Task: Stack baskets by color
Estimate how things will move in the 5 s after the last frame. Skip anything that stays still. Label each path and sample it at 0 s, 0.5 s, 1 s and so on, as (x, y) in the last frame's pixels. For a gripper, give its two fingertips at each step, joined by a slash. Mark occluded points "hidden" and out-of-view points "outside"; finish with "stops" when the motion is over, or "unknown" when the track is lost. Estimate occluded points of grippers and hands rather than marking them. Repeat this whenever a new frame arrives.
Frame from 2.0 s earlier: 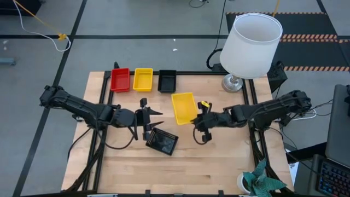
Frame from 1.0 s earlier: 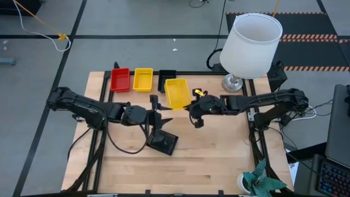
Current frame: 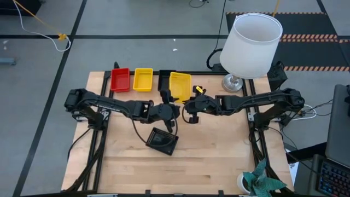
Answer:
yellow plastic basket: (180, 88) (180, 88) (180, 89) (180, 91) (175, 90) (165, 85) (153, 80) (144, 75) stops
robot's left gripper: (179, 98)/(180, 106) (178, 100)/(178, 103) (178, 101)/(178, 105) (178, 103)/(178, 103) (177, 105)/(177, 105) (161, 99)/(161, 99) (143, 91)/(143, 92) (143, 88)/(143, 89) (142, 84)/(142, 84) stops
robot's right gripper: (182, 102)/(183, 102) (183, 103)/(183, 102) (183, 103)/(183, 103) (182, 103)/(182, 102) (182, 107)/(183, 99) (194, 106)/(195, 97) (197, 107)/(198, 98) stops

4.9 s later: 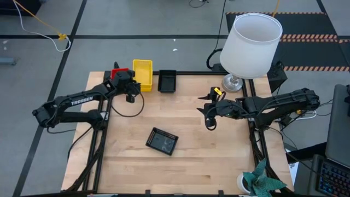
robot's left gripper: (141, 84)/(141, 85) (140, 85)/(140, 86) (141, 86)/(141, 87) (142, 84)/(142, 86) (141, 81)/(142, 86) (139, 80)/(140, 85) (138, 77)/(140, 81) (139, 82)/(140, 84) (152, 88)/(152, 89) (157, 87)/(158, 87) (159, 84)/(160, 85)

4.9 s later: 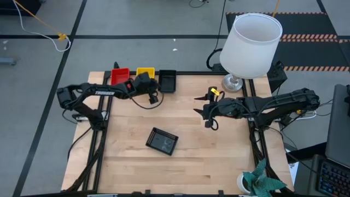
robot's left gripper: (159, 86)/(159, 87) (158, 79)/(158, 79) (161, 79)/(161, 80) (157, 79)/(158, 80) (154, 79)/(154, 80) (150, 79)/(151, 79) (138, 85)/(138, 86) (132, 87)/(133, 87) (129, 86)/(130, 86) stops

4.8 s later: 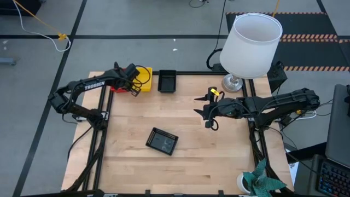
black plastic basket: (162, 141) (162, 141) (162, 141) (162, 141) (162, 141) (163, 140) (165, 138) (166, 137) (165, 130) (166, 105) (169, 92)
robot's left gripper: (129, 85)/(129, 86) (130, 84)/(130, 84) (135, 84)/(136, 85) (138, 88)/(138, 88) (138, 88)/(139, 88) (138, 88)/(139, 88) (138, 88)/(139, 88) (139, 87)/(140, 88) (140, 87)/(140, 87) (140, 86)/(140, 87) (145, 87)/(145, 87)
robot's right gripper: (194, 109)/(195, 100) (192, 109)/(193, 99) (181, 130)/(181, 121) (179, 154)/(176, 145) (174, 155)/(171, 149) (175, 151)/(171, 145) (174, 149)/(172, 146) (173, 147)/(173, 147) (171, 141)/(171, 140) (169, 117)/(169, 117) (170, 100)/(170, 100)

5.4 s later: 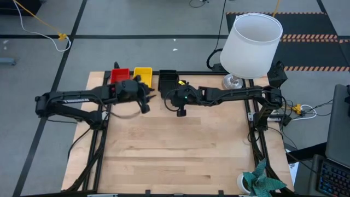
black plastic basket: (170, 87) (170, 87) (170, 87) (170, 87) (171, 86) (170, 82) (166, 71) (166, 70) (167, 72) (168, 75) (168, 77)
robot's left gripper: (155, 90)/(156, 94) (166, 95)/(167, 103) (168, 96)/(168, 102) (169, 96)/(169, 101) (170, 97)/(170, 98) (168, 95)/(168, 95) (164, 84)/(164, 85) (163, 82)/(163, 82) (166, 84)/(166, 85) stops
robot's right gripper: (170, 98)/(170, 97) (170, 98)/(170, 98) (170, 98)/(170, 98) (170, 98)/(170, 98) (170, 100)/(171, 95) (181, 102)/(182, 92) (198, 105)/(200, 94) (203, 103)/(205, 93) stops

